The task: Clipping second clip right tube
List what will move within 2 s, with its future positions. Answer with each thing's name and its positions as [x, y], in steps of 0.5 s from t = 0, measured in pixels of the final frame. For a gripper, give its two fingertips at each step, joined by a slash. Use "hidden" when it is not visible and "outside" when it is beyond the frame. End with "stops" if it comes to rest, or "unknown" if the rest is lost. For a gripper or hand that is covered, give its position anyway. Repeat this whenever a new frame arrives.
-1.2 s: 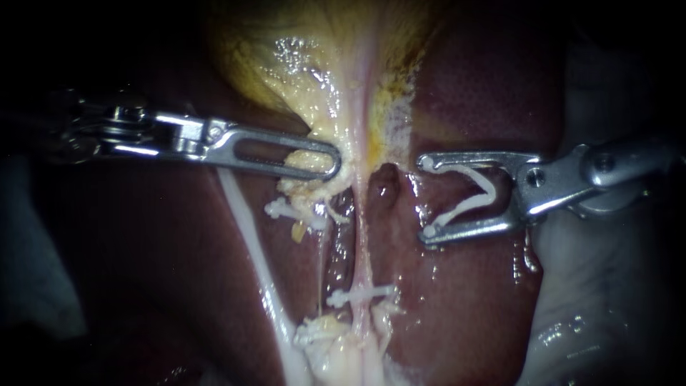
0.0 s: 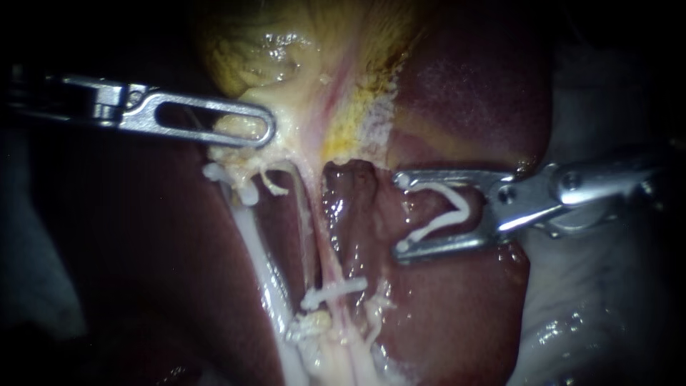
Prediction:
white surgical clip: [434, 212] [375, 256] [333, 285] [327, 286] [326, 281]
right gripper: [397, 178]/[396, 255] [343, 228]/[335, 293] [304, 262]/[294, 316] [293, 271]/[287, 306] [289, 276]/[286, 287]

